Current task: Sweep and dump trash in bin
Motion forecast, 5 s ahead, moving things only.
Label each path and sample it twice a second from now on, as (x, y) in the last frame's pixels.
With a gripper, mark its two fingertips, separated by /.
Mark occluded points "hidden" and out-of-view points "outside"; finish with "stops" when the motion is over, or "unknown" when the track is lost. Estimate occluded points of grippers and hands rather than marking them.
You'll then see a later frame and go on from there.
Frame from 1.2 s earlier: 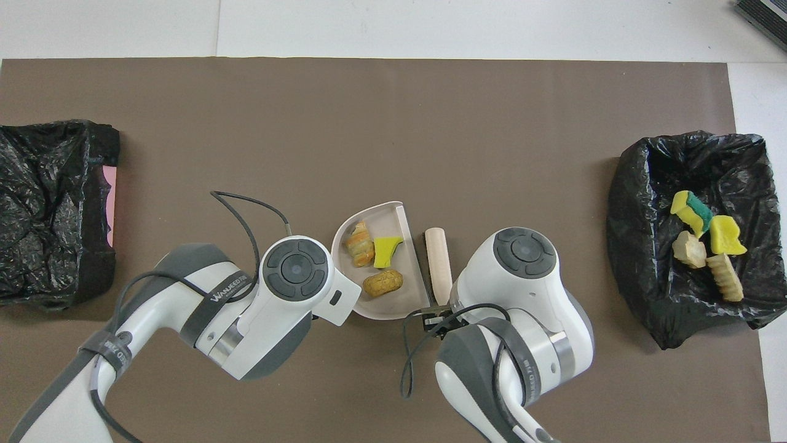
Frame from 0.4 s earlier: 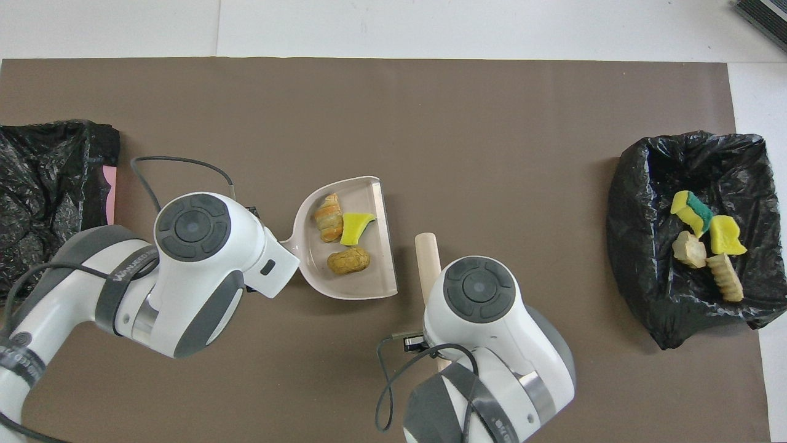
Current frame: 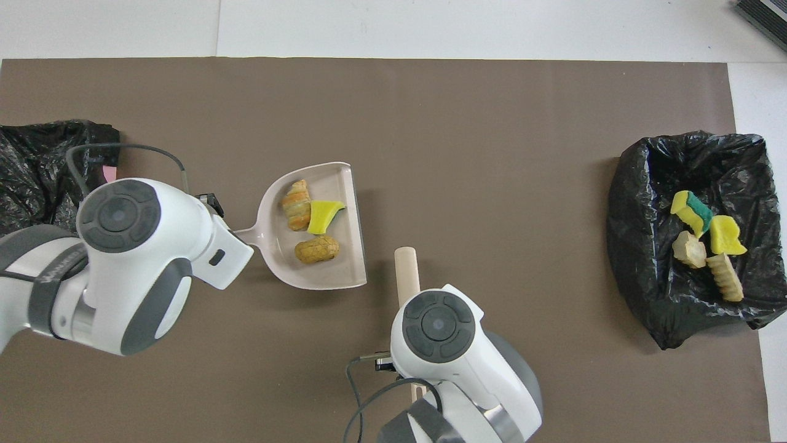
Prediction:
beige dustpan: (296, 228) (102, 193) (15, 182) (5, 190) hidden hidden hidden (13, 192) (65, 175) (234, 165) (313, 167)
beige hand brush: (413, 335) (367, 363) (363, 362) (362, 356) stops
striped pastry piece: (296, 204) (102, 168) hidden hidden hidden (15, 210) (14, 207) hidden (14, 207) hidden (14, 207)
yellow-green sponge piece: (325, 215) (134, 182) (23, 172) hidden hidden (9, 242) (1, 249) hidden (1, 249) hidden (1, 249)
brown nugget: (316, 250) (127, 222) (24, 216) hidden hidden (29, 271) stops
robot's left gripper: (162, 238)/(160, 221) outside outside outside outside outside outside outside (48, 229)/(35, 216) (198, 229)/(182, 223) (305, 228)/(289, 226)
robot's right gripper: (403, 379)/(389, 380) (375, 386)/(360, 386) (389, 357)/(343, 355) (448, 305)/(395, 309) (547, 246)/(491, 255) (657, 217)/(600, 220) (719, 209)/(656, 212) (741, 224)/(675, 227) stops

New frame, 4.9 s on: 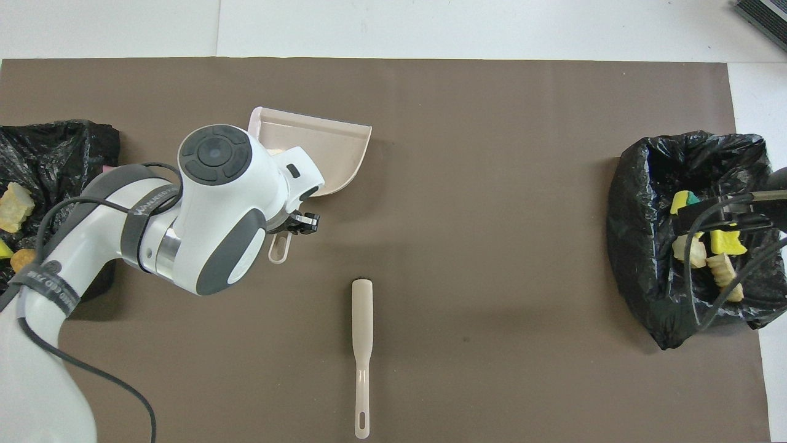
beige dustpan: (307, 167) (347, 166) (360, 170) stops
robot's left gripper: (296, 228)/(280, 225) (347, 223)/(331, 223) (366, 222)/(351, 222) (366, 221)/(350, 221) (367, 209)/(321, 209) (283, 194)/(228, 189) (149, 205)/(79, 195) (66, 226)/outside (58, 222)/outside stops

